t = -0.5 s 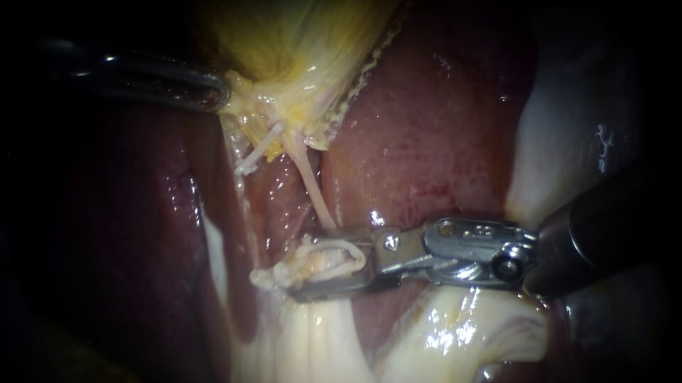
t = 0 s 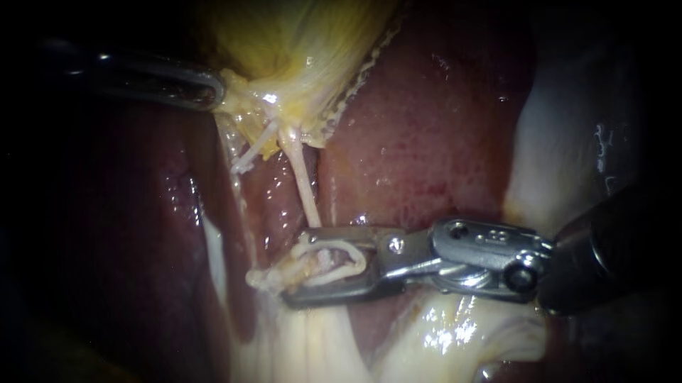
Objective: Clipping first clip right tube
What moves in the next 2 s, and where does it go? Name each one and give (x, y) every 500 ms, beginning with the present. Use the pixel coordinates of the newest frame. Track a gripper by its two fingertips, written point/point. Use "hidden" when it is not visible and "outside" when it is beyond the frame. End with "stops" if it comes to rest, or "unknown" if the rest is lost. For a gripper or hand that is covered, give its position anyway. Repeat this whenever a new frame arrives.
white surgical clip: (328, 263) (368, 245) (328, 237) (313, 275) (312, 293)
thin pale pink tube: (306, 197) (304, 199) (302, 196) (294, 203) (288, 209)
right gripper: (300, 235)/(285, 299) (337, 220)/(324, 279) (299, 214)/(292, 269) (281, 254)/(275, 314) (279, 272)/(273, 333)

